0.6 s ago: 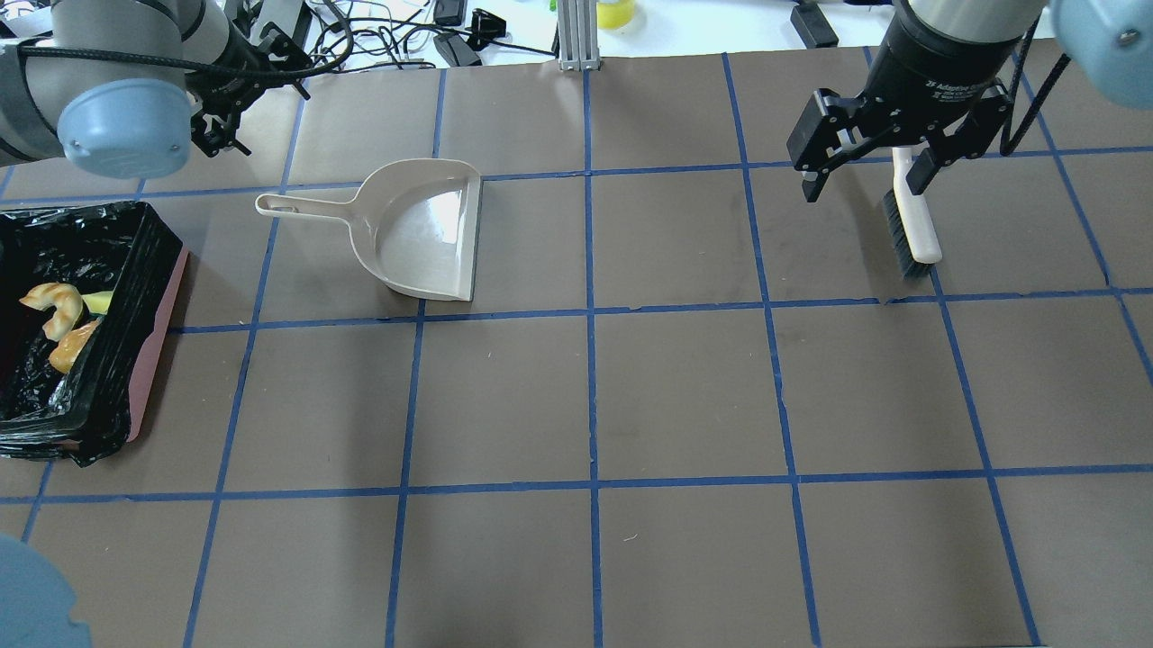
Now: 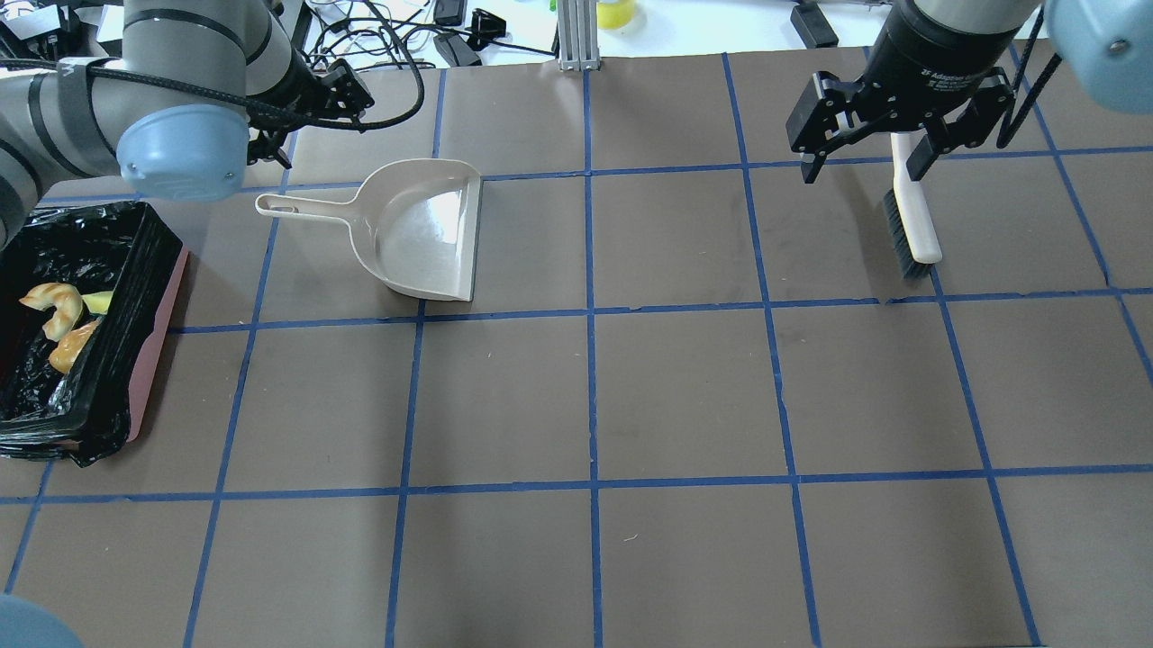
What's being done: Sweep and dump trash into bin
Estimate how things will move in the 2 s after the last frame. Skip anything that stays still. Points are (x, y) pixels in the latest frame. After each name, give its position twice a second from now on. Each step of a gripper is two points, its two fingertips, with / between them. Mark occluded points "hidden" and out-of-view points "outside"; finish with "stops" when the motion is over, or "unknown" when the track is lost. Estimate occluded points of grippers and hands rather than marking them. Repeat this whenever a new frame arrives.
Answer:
robot's left gripper: (291, 163)/(358, 131) (280, 178)/(357, 165) (239, 198)/(326, 193) (245, 232)/(334, 222) (249, 225)/(338, 220)

